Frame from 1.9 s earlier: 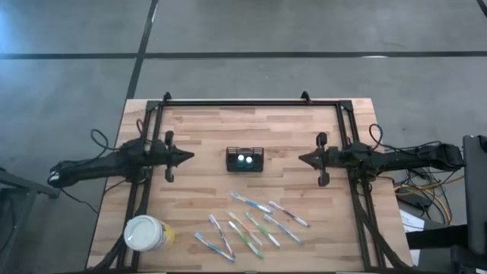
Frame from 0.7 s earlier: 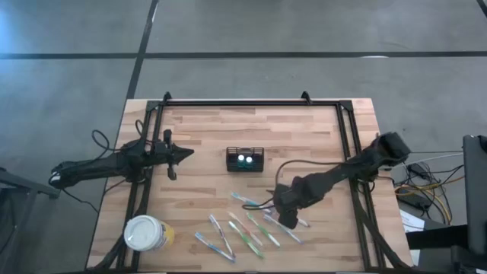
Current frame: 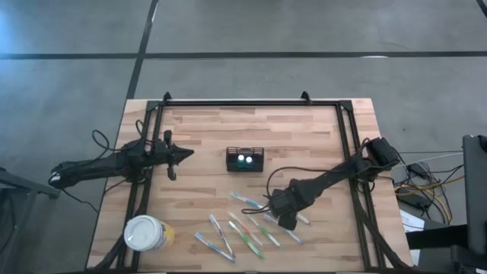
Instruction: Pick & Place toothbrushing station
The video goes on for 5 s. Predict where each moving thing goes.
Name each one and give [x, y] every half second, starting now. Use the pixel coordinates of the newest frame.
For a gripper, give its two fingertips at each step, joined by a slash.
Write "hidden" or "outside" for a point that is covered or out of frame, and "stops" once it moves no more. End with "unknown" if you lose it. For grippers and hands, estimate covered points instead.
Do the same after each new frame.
purple and white toothbrush: [290, 213] [285, 199] [279, 165] [274, 143] [257, 145] [257, 146] [258, 148] stops
robot's right gripper: [288, 211]/[290, 206] [282, 198]/[282, 197] [280, 158]/[280, 157] [278, 138]/[278, 138] [255, 141]/[255, 141] [257, 142]/[257, 142] [259, 145]/[259, 145] [258, 146]/[258, 146] [258, 147]/[258, 147] [257, 150]/[257, 150] [257, 152]/[257, 151]

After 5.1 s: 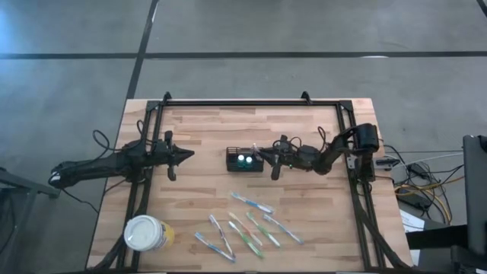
robot's right gripper: [258, 153]/[258, 151] [270, 155]/[272, 147] [288, 155]/[289, 147] [288, 161]/[288, 161] [286, 163]/[286, 163] [275, 172]/[275, 171] [286, 193]/[286, 193] [291, 221]/[292, 214] [286, 233]/[287, 224] [285, 234]/[286, 226] [288, 231]/[288, 228]

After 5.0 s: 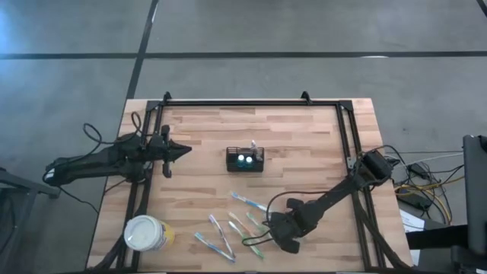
light blue and white toothbrush: [283, 228] [279, 211] [268, 193] [252, 173] [246, 156] [245, 152] [246, 149] [244, 148] [223, 147] [200, 147] [194, 150]
robot's left gripper: [193, 149]/[193, 149] [191, 140]/[192, 141] [195, 142]/[196, 147] [204, 136]/[202, 152] [218, 134]/[217, 149] [236, 132]/[234, 147] [247, 134]/[244, 149] [245, 141]/[245, 143] [224, 140]/[223, 141] [197, 140]/[197, 141] [196, 147]/[196, 148]
robot's right gripper: [288, 231]/[288, 228] [285, 219]/[285, 218] [267, 192]/[267, 191] [248, 172]/[248, 171] [246, 152]/[246, 152] [246, 149]/[246, 149] [246, 147]/[246, 146] [246, 147]/[246, 146] [260, 148]/[260, 139] [288, 154]/[288, 153] [293, 160]/[293, 160]

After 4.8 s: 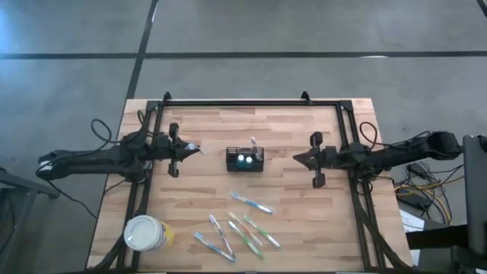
light blue and white toothbrush: [196, 148] [189, 151] [185, 147] [200, 139] [220, 143] [230, 147] [232, 151] stops
robot's left gripper: [197, 145]/[197, 146] [193, 149]/[193, 150] [188, 145]/[188, 146] [205, 137]/[205, 138] [227, 138]/[227, 139] [234, 143]/[234, 144] [237, 146]/[238, 147] [239, 147]/[239, 149] [238, 144]/[239, 152] [226, 137]/[226, 150] [196, 148]/[196, 148]

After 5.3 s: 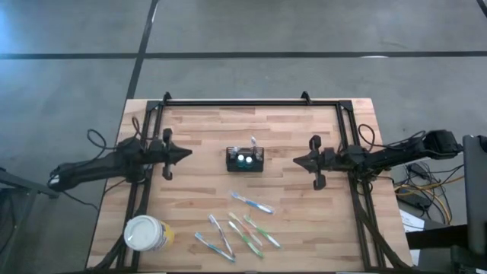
purple and white toothbrush: [221, 235] [221, 235] [221, 235] [221, 235] [221, 235] [221, 235] [220, 231] [217, 222] [214, 213] [235, 190] [275, 167]
blue and white toothbrush: [252, 202] [252, 202] [252, 202] [252, 202] [252, 202] [252, 202] [253, 201] [255, 198] [257, 195] stops
green and white toothbrush: [262, 231] [262, 231] [262, 231] [262, 231] [262, 231] [262, 231] [264, 229] [270, 223] [276, 218] stops
green and white toothbrush: [246, 239] [246, 239] [246, 239] [246, 239] [246, 239] [246, 239] [248, 236] [254, 230] [260, 223] stops
orange and white toothbrush: [246, 228] [246, 228] [246, 228] [246, 228] [246, 228] [246, 228] [248, 226] [253, 221] [258, 215] stops
robot's right gripper: [293, 160]/[293, 160] [259, 178]/[259, 178] [223, 211]/[223, 211] [213, 235]/[214, 230] [211, 234]/[215, 226] [217, 229]/[221, 221] [222, 221]/[223, 214] [217, 216]/[217, 215] [210, 213]/[210, 213] [234, 186]/[234, 185] [286, 162]/[286, 162]

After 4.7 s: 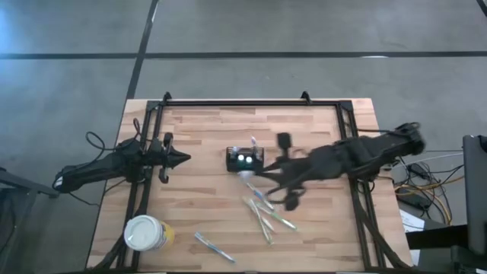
purple and white toothbrush: [246, 179] [294, 158] [306, 158] [307, 152] [307, 146] [283, 140] [265, 141] [264, 144] [258, 144] [255, 146] [255, 148]
robot's right gripper: [255, 173]/[255, 173] [299, 157]/[299, 156] [310, 155]/[310, 155] [310, 157]/[310, 157] [313, 145]/[313, 145] [290, 137]/[290, 137] [265, 134]/[265, 134] [269, 137]/[269, 137] [260, 140]/[260, 140] [257, 143]/[257, 143] [257, 149]/[257, 149]

